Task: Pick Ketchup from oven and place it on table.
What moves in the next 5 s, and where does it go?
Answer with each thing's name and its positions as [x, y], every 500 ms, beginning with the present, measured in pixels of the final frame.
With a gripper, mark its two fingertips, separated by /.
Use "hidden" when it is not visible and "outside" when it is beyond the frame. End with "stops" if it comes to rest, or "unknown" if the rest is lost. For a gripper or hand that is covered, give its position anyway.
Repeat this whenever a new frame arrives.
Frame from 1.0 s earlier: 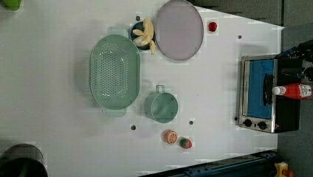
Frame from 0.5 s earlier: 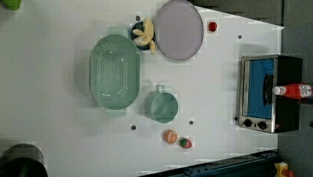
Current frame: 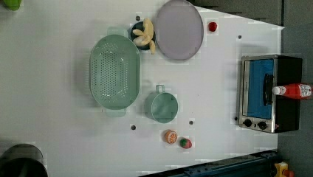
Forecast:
red ketchup bottle: [295, 91] [295, 91] [295, 91] [295, 91] [295, 91] [296, 91] [304, 87] [311, 83] [312, 81] [271, 76] [222, 93]
black robot gripper: outside outside outside [300, 80]/[303, 102] [299, 81]/[301, 102] [301, 82]/[301, 101] outside outside outside [266, 63]/[284, 81] [216, 83]/[232, 96]

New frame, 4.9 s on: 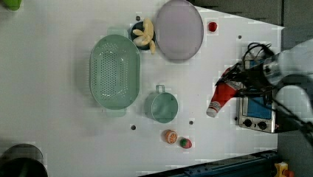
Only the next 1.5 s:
red ketchup bottle: [225, 92] [214, 95] [208, 96] [205, 97]
black robot gripper: [218, 83]/[235, 95] [210, 86]/[224, 99] [209, 84]/[221, 99] [208, 83]/[220, 99]

